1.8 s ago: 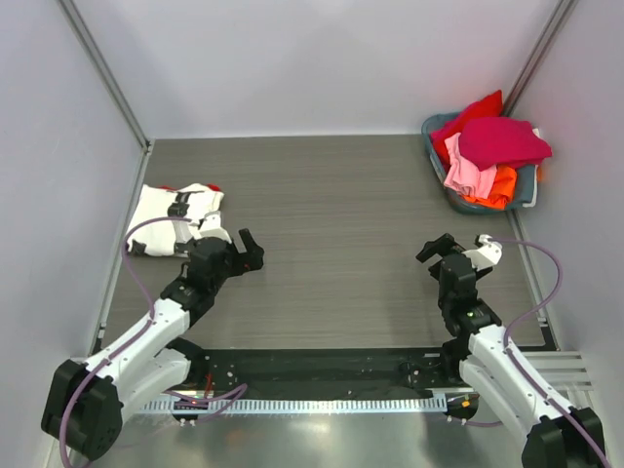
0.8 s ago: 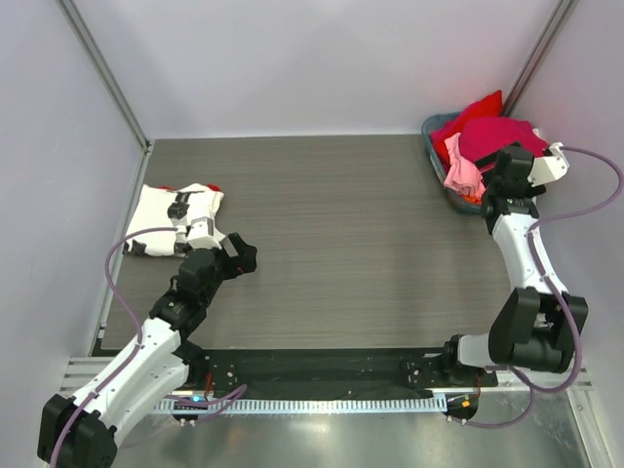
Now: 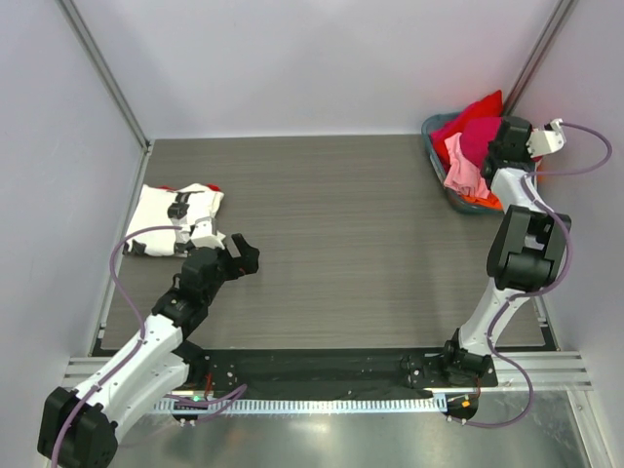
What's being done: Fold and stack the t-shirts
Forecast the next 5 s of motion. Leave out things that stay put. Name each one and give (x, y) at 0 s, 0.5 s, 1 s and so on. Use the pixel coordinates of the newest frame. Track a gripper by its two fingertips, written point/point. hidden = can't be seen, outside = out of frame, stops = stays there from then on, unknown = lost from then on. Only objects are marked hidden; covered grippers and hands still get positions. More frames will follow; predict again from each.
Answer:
crimson t-shirt: (500, 143) (405, 99) (371, 201) (357, 245) (357, 245) (356, 246) (356, 247) (357, 245) (351, 245) (343, 244) (340, 245)
robot's left gripper: (226, 255)/(256, 249) (226, 255)/(256, 249) (227, 255)/(257, 250) (275, 254)/(304, 254) (346, 243)/(375, 250) (370, 257)/(370, 257) (348, 229)/(348, 229) (319, 241)/(319, 241) (306, 239)/(307, 239) (296, 237)/(296, 237) (270, 242)/(270, 242)
robot's right gripper: (503, 143)/(504, 145) (420, 76)/(422, 77) (364, 218)/(386, 229) (397, 235)/(426, 251) (421, 241)/(440, 255) (428, 245)/(445, 260) (395, 258)/(412, 269) (389, 256)/(405, 266) (389, 247)/(403, 256) (382, 244)/(399, 254) (388, 216)/(388, 216)

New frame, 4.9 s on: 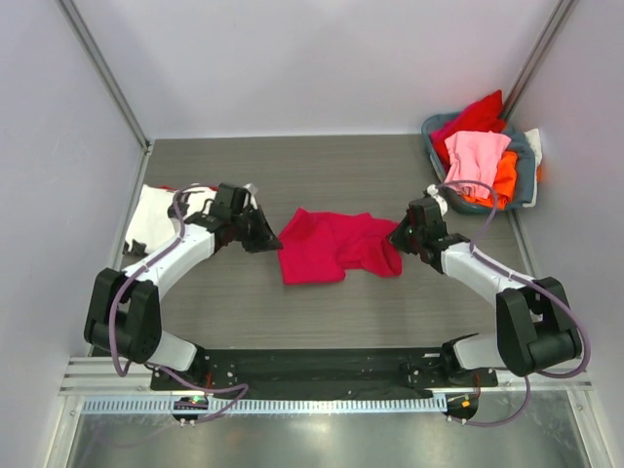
crimson t-shirt: (337, 245) (347, 246) (357, 247) (359, 248) (359, 248) (353, 245) (340, 240) (326, 221) (336, 241) (332, 228) (340, 238)
robot's left gripper: (281, 245)/(281, 245) (236, 231)/(251, 223) (290, 249)/(315, 245) (334, 233)/(354, 234) (341, 235)/(353, 236) (337, 234)/(337, 234) (249, 197)/(250, 197) (199, 152)/(199, 152) (187, 205)/(188, 205) (178, 196)/(178, 196) (183, 196)/(183, 196)
robot's right gripper: (389, 237)/(389, 237) (419, 203)/(419, 203) (414, 268)/(414, 268) (416, 268)/(416, 268) (417, 267)/(417, 268) (422, 267)/(422, 267) (431, 268)/(431, 268) (459, 176)/(459, 176) (478, 229)/(478, 229) (482, 222)/(482, 222) (502, 202)/(503, 202)

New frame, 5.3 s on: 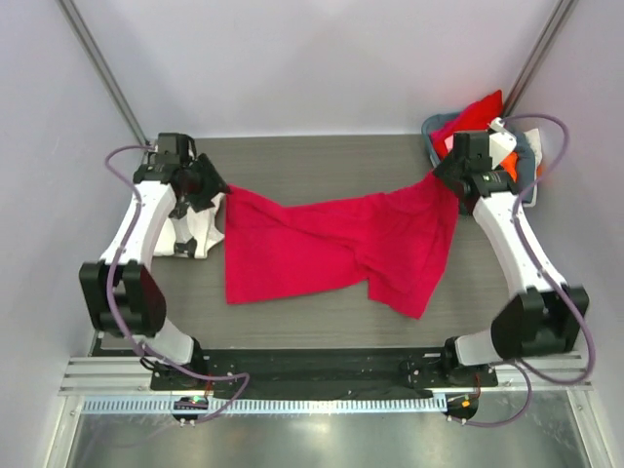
crimson t-shirt: (344, 244) (342, 245) (342, 245) (342, 245) (342, 245) (342, 244) (341, 243) (339, 242) (340, 236) (349, 218) (361, 203)
robot's left gripper: (215, 203)/(231, 190) (188, 223)/(214, 199) (207, 273)/(227, 251) (215, 283)/(234, 260) (215, 281)/(234, 259) (216, 281)/(235, 259) (226, 290)/(243, 273) (223, 292)/(237, 278) (232, 290)/(238, 283) (234, 272)/(234, 272) (203, 180)/(203, 180)
robot's right gripper: (446, 172)/(466, 187) (445, 222)/(467, 239) (434, 276)/(448, 293) (417, 296)/(431, 309) (414, 303)/(427, 315) (424, 306)/(424, 307) (415, 286)/(415, 286) (411, 272)/(411, 272) (413, 272)/(413, 272) (423, 266)/(423, 267) (453, 151)/(453, 151)

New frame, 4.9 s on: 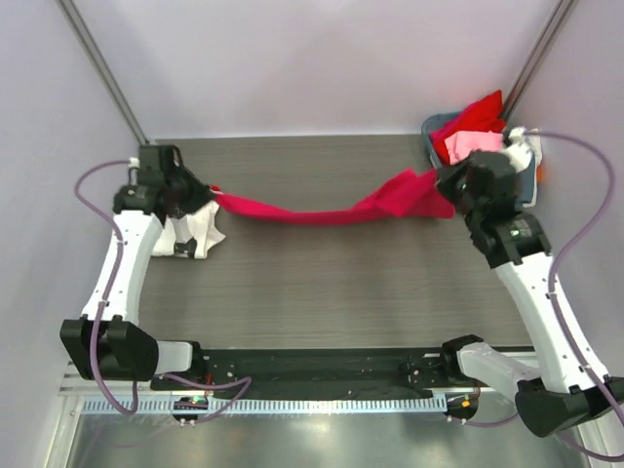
crimson t-shirt: (356, 203) (392, 204) (362, 265) (325, 239) (323, 224) (321, 208) (322, 211) (324, 217) (329, 224) stops
robot's left gripper: (215, 195)/(215, 194) (159, 159)/(159, 159) (176, 171)/(176, 170) (200, 147)/(200, 147) (183, 108)/(183, 108) (226, 242)/(226, 242) (222, 257)/(222, 257) (222, 268)/(222, 268) (223, 284)/(223, 284) (221, 288)/(222, 287) (220, 276)/(220, 276)
robot's right gripper: (442, 170)/(443, 170) (602, 156)/(602, 157) (561, 156)/(561, 156) (447, 122)/(447, 122) (488, 84)/(488, 84) (439, 236)/(439, 236) (445, 257)/(445, 257) (455, 265)/(456, 265) (454, 282)/(454, 283) (457, 288)/(458, 288) (448, 283)/(449, 283)

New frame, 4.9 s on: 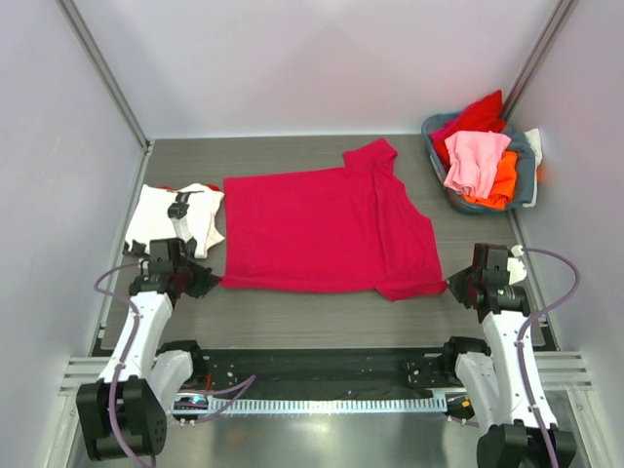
crimson t-shirt: (331, 227) (331, 227) (336, 225) (341, 223) (345, 221) (345, 220) (345, 222) (345, 219) (344, 215) stops
robot's left gripper: (219, 279)/(219, 279) (230, 259)/(230, 259) (236, 251)/(236, 251) (243, 247)/(243, 247) (241, 241)/(241, 240) (231, 246)/(231, 246) (227, 269)/(227, 269) (226, 262)/(226, 262) (226, 246)/(226, 246) (226, 235)/(226, 234) (229, 224)/(229, 223)
robot's right gripper: (449, 285)/(450, 285) (430, 257)/(430, 257) (423, 240)/(423, 240) (435, 254)/(436, 254) (440, 264)/(440, 264) (448, 261)/(448, 261) (449, 269)/(449, 269) (442, 235)/(442, 236) (437, 215)/(437, 215) (441, 207)/(441, 208) (444, 208)/(444, 208)

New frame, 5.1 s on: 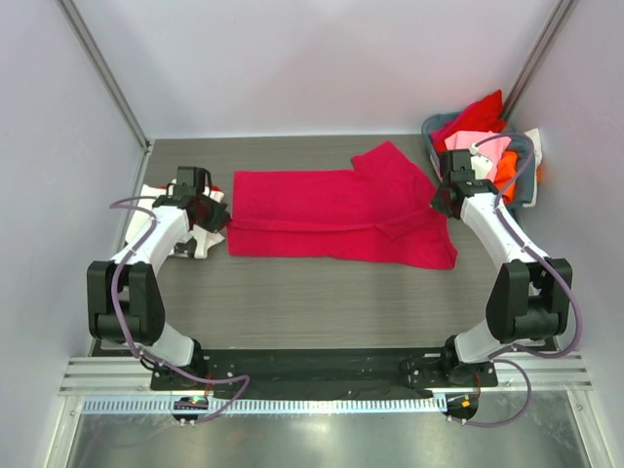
crimson t-shirt: (345, 211) (345, 211) (345, 210) (345, 210) (345, 210) (345, 210) (345, 210) (345, 210) (345, 210) (343, 206) (339, 200)
robot's left gripper: (229, 220)/(229, 220) (231, 216)/(231, 216) (231, 212)/(231, 212) (232, 216)/(233, 214) (219, 213)/(231, 195) (234, 261)/(246, 244) (235, 260)/(246, 243) (235, 259)/(244, 244) (233, 261)/(239, 250) (237, 246)/(237, 246) (223, 214)/(223, 214)
robot's right gripper: (442, 209)/(442, 209) (438, 203)/(438, 204) (437, 199)/(437, 199) (432, 197)/(435, 199) (428, 200)/(451, 214) (432, 254)/(443, 267) (441, 259)/(448, 272) (448, 260)/(448, 260) (446, 257)/(447, 258) (447, 257)/(447, 258) (466, 197)/(466, 197)

